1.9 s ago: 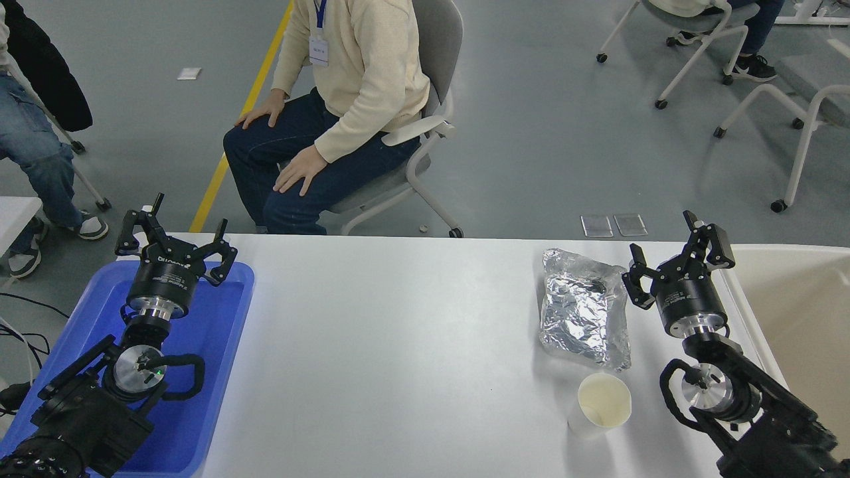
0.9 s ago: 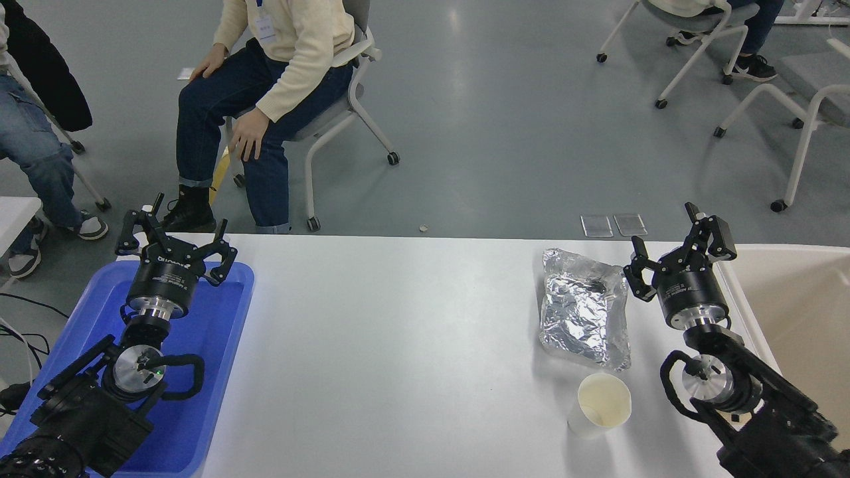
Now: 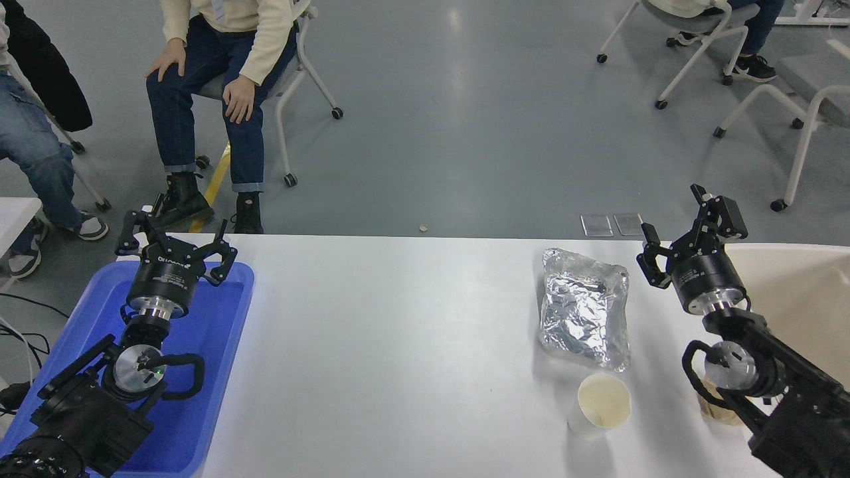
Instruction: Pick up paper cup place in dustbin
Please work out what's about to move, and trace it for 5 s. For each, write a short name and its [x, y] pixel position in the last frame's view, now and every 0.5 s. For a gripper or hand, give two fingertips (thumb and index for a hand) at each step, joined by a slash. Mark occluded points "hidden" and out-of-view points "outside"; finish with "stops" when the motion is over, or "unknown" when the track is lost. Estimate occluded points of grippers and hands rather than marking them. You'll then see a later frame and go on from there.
human hand on the left: [181, 74]/[159, 80] [173, 73]/[154, 78] [152, 89]/[143, 97] [132, 109]/[127, 118] [138, 102]/[124, 112] [142, 102]/[120, 111] [146, 99]/[125, 107] [147, 96]/[125, 106] [142, 94]/[119, 104] stops
human hand on the right: [223, 104]/[227, 119] [210, 81]/[213, 96] [201, 86]/[205, 100] [195, 94]/[198, 109] [194, 90]/[195, 105] [192, 88]/[189, 103] [192, 94]/[191, 108] [196, 91]/[194, 106] [197, 90]/[197, 104] [198, 89]/[198, 104] outside
robot's right gripper: [690, 188]/[646, 224] [681, 185]/[674, 231] [674, 222]/[700, 259] [670, 259]/[721, 285] [702, 243]/[778, 244] [705, 215]/[789, 203] [694, 255]/[774, 244] [653, 341]/[722, 334] [626, 378]/[686, 373] [609, 393]/[667, 390] [613, 406]/[643, 405]

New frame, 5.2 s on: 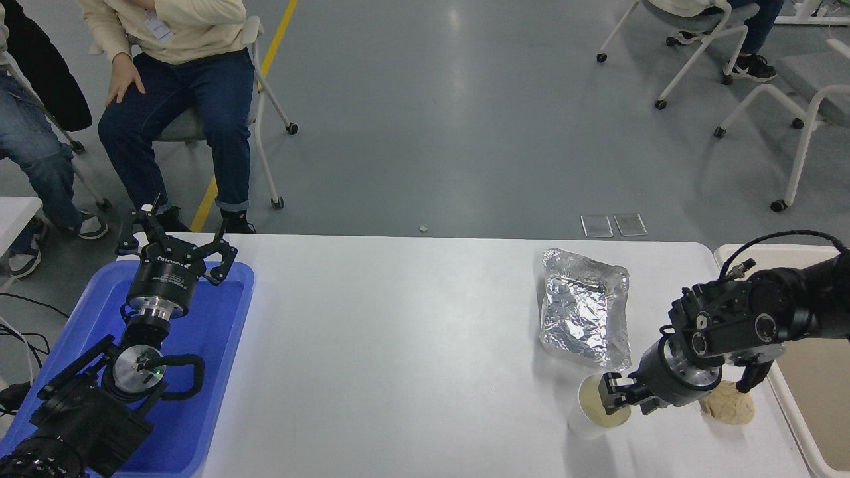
white paper cup: [599, 405] [609, 409] [626, 396] [659, 331] [681, 228] [751, 231] [807, 270] [846, 312] hidden hidden hidden
human hand on the right: outside outside outside [149, 77]/[149, 100] [201, 117]/[210, 133] stops
robot's right gripper: [627, 409]/[627, 409] [633, 408]/[633, 408] [652, 397]/[652, 397] [691, 327]/[691, 327] [718, 223]/[718, 223] [768, 213]/[768, 213] outside outside outside outside outside

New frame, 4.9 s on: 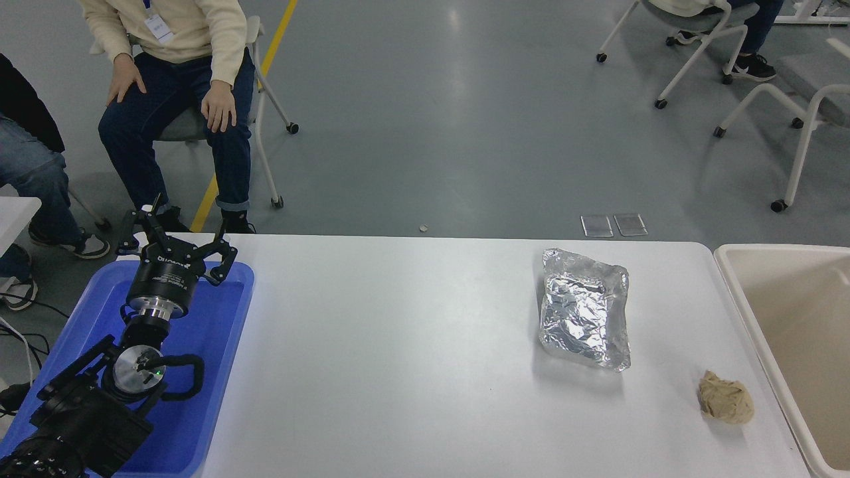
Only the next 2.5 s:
human hand on the left: [143, 92]/[120, 102] [119, 73]/[111, 94] [49, 100]/[33, 119] [39, 135]/[7, 150] [23, 145]/[2, 151] [42, 158]/[7, 167]
human hand on the right: [202, 114]/[211, 131] [201, 113]/[209, 130] [196, 119]/[204, 135] [192, 130]/[201, 147] [191, 148]/[202, 165] [187, 144]/[196, 160]
robot's right gripper: outside outside [838, 313]/outside [771, 292]/[839, 317] [709, 276]/[784, 282] [682, 223]/[760, 222]

